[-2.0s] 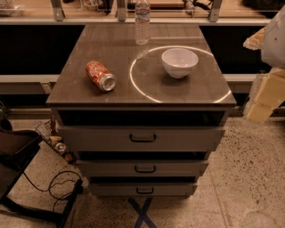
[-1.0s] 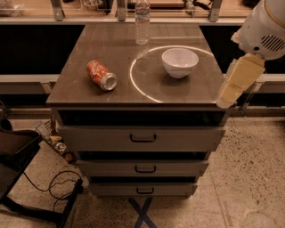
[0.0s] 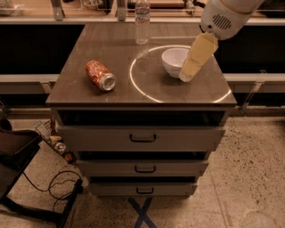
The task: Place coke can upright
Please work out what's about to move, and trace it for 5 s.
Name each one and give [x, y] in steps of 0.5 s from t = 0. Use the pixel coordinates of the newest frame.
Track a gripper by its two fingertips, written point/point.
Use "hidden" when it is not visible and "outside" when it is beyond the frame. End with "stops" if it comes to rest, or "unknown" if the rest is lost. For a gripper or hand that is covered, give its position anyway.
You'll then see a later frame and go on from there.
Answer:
robot gripper: [184, 79]/[205, 23] [170, 66]/[192, 14] [160, 60]/[185, 10] [149, 55]/[178, 8] [127, 42]/[164, 5] [110, 39]/[155, 14] [94, 43]/[140, 21] [84, 50]/[131, 28] [83, 53]/[130, 31] stops

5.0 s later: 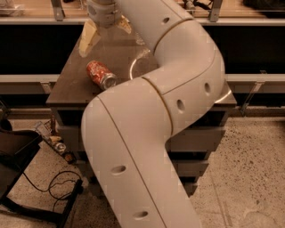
red coke can: [101, 76] [101, 76] [101, 76] [101, 76] [101, 76] [102, 75] [103, 72] [102, 72] [105, 69] [112, 60] [116, 45]
robot gripper: [83, 55]/[130, 33] [79, 62]/[126, 40] [81, 70]/[127, 49] [81, 74]/[128, 53] [83, 79]/[125, 60] [87, 83]/[120, 67] [94, 84]/[114, 69] [94, 84]/[113, 69] [96, 81]/[116, 67] [102, 70]/[122, 56] [106, 54]/[126, 40]

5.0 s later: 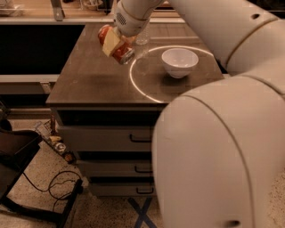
red coke can: [116, 45] [114, 28] [110, 26] [105, 25] [102, 27] [99, 30] [96, 31] [98, 38] [98, 44] [96, 51] [94, 57]
robot gripper: [106, 54]/[126, 40] [103, 38]/[121, 24] [99, 36]/[116, 21] [94, 34]/[111, 20] [90, 35]/[108, 22] [87, 37]/[105, 24] [83, 38]/[102, 25] [86, 44]/[104, 31] [85, 50]/[104, 37] [84, 56]/[102, 43] [82, 63]/[101, 49]

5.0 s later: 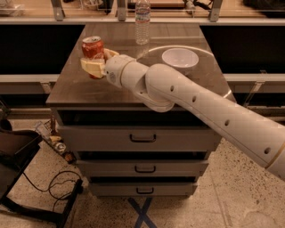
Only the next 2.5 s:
red coke can: [94, 57] [93, 63] [92, 64] [92, 64] [91, 64] [79, 64]
robot gripper: [82, 63]/[101, 49] [81, 68]/[99, 55] [80, 69]/[98, 57] [78, 69]/[98, 56] [76, 69]/[99, 56] [68, 76]/[110, 55]

